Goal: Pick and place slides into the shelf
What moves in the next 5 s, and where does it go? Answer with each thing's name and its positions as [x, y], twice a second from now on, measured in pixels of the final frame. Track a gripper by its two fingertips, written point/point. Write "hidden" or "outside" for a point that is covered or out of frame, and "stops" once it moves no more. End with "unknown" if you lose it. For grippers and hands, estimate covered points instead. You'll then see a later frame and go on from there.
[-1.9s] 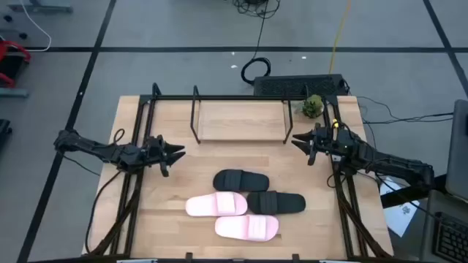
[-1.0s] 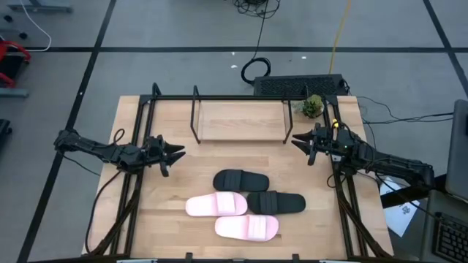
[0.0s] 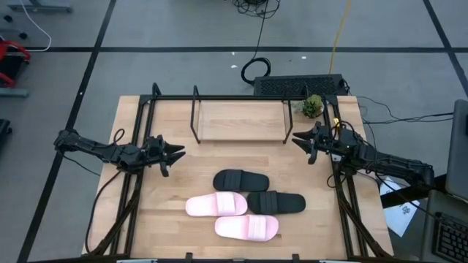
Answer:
robot's left gripper: [185, 149]/[186, 154] [184, 145]/[185, 151] [164, 126]/[161, 130] [163, 131]/[159, 135] [176, 138]/[173, 144] [206, 178]/[207, 183] [210, 201]/[213, 207] [210, 208]/[213, 212] [213, 200]/[215, 207] [213, 195]/[214, 203] [219, 194]/[218, 201]
robot's right gripper: [292, 138]/[293, 133] [325, 110]/[324, 106] [327, 107]/[325, 99] [280, 133]/[277, 125] [268, 126]/[269, 117] [290, 107]/[294, 99] [293, 109]/[297, 101] stops

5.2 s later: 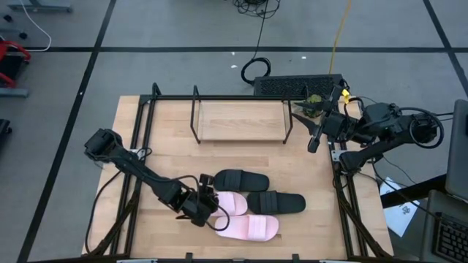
pink slide sandal: [216, 205] [216, 205] [216, 205] [216, 205] [217, 203] [222, 186] [234, 126] [227, 105] [219, 110] [214, 112] [211, 112]
robot's left gripper: [218, 197]/[217, 204] [220, 195]/[217, 201] [223, 196]/[221, 202] [226, 198]/[224, 203] [220, 197]/[220, 197] [220, 173]/[220, 173] [221, 106]/[221, 106] [214, 98]/[214, 98] [210, 100]/[210, 100] stops
robot's right gripper: [292, 111]/[296, 103] [292, 111]/[296, 102] [292, 111]/[296, 102] [290, 112]/[293, 104] [286, 114]/[289, 105] [289, 108]/[292, 100] [309, 78]/[316, 70] [313, 73]/[321, 66] stops

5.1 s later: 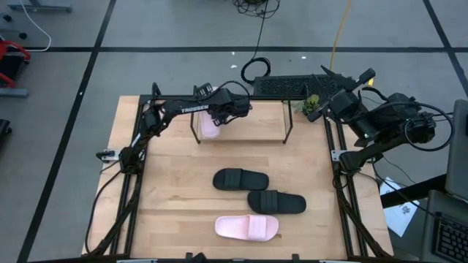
robot's left gripper: [205, 101]/[205, 101] [204, 104]/[204, 104] [202, 106]/[202, 106] [201, 107]/[202, 109] [201, 108]/[203, 114] [204, 111]/[207, 119] [210, 128]/[213, 137] [208, 164]/[213, 174] [236, 212]/[242, 221] [256, 234]/[263, 239] [254, 233]/[262, 236]
robot's right gripper: [315, 72]/[323, 65] [315, 72]/[323, 65] [315, 72]/[323, 65] [315, 72]/[323, 65] [315, 72]/[323, 65] [315, 72]/[323, 65] [315, 72]/[323, 65] [308, 79]/[315, 72] [306, 81]/[313, 73] [321, 72]/[328, 66] [361, 55]/[370, 49]

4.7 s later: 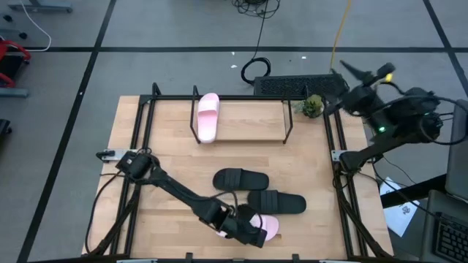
pink slide sandal: [247, 227] [247, 227] [247, 227] [247, 227] [251, 227] [253, 223] [247, 175] [242, 102] [238, 92] [237, 103] [235, 111]
robot's left gripper: [255, 238]/[263, 241] [245, 233]/[254, 236] [247, 222]/[256, 225] [250, 225]/[258, 227] [256, 227]/[262, 229] [263, 240]/[263, 240] [249, 168]/[249, 168] [245, 98]/[245, 98] [239, 86]/[239, 86] [245, 94]/[245, 94] [237, 98]/[237, 98]
robot's right gripper: [337, 65]/[345, 58] [364, 54]/[373, 48] stops

